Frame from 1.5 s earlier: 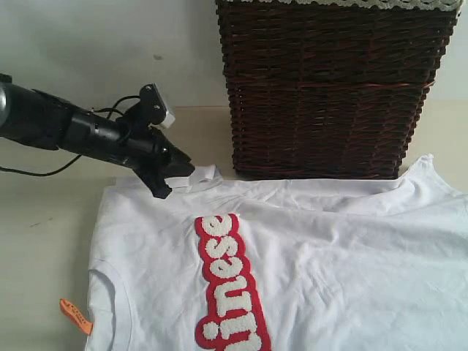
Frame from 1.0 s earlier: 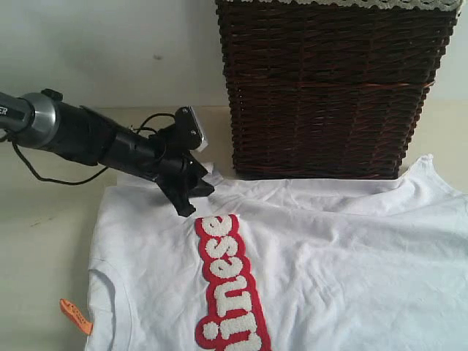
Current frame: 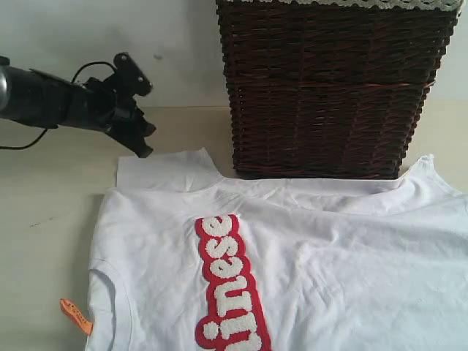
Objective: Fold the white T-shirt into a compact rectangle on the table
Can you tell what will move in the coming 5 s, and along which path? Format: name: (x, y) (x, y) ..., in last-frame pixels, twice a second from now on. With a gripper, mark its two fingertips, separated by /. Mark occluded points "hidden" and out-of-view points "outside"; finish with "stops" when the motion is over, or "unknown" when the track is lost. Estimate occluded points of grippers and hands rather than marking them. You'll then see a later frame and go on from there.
white T-shirt with red lettering: (276, 263) (276, 262) (276, 260) (276, 260) (276, 260) (263, 263) (253, 265) stops
robot's left gripper: (166, 108)/(178, 124) (170, 192)/(173, 200) (181, 187)/(181, 188) (163, 158)/(164, 158) (142, 244)/(142, 244) (123, 263)/(123, 263) (70, 295)/(69, 295) (76, 248)/(63, 268) (130, 220)/(120, 243) (81, 270)/(35, 332) (59, 282)/outside

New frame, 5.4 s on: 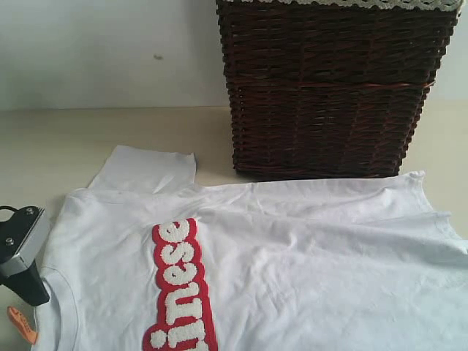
robot's left gripper: (59, 294)/outside (56, 294)/outside (66, 296)/outside (77, 294)/outside (57, 297)/outside (54, 287)/outside (75, 310)/outside (47, 338)/outside (52, 313)/outside (58, 274)/outside (14, 321)/outside

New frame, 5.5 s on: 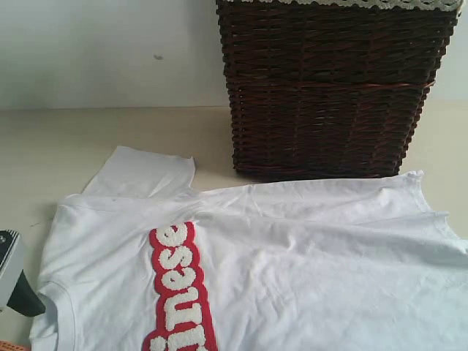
robot's left gripper: (53, 303)/outside (66, 306)/outside (73, 316)/outside (74, 332)/outside stops
robot's right gripper: outside outside outside outside outside outside outside outside outside outside (416, 145)/(425, 137)

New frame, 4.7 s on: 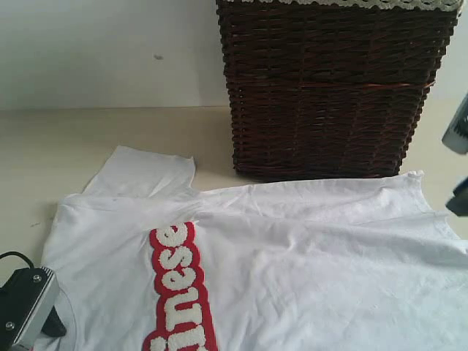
white T-shirt with red lettering: (249, 266) (249, 266) (249, 266) (254, 265) (254, 265) (254, 265) (254, 265) (254, 265) (255, 265) (257, 266) (259, 266)
robot's right gripper: (456, 200)/(463, 187) (404, 163)/(405, 162) (383, 187)/(383, 187) (393, 184)/(394, 184) (378, 175)/(390, 166) (466, 265)/(442, 231) outside outside outside outside outside

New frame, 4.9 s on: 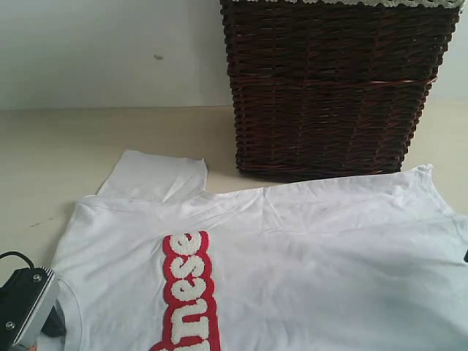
robot's right gripper: outside (464, 278)/(459, 216) outside outside outside outside outside stops

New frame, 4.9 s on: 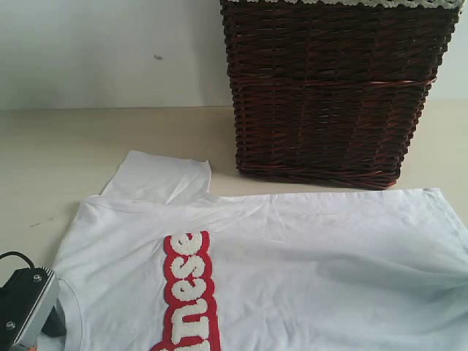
white T-shirt with red lettering: (259, 271) (258, 272) (257, 274) (256, 275) (256, 275) (256, 275) (250, 276) (242, 278) (230, 174) (223, 191) (214, 295)
robot's left gripper: (74, 331)/outside (74, 330)/outside outside outside outside outside outside (46, 272)/(46, 278) (11, 206)/(12, 212) outside outside

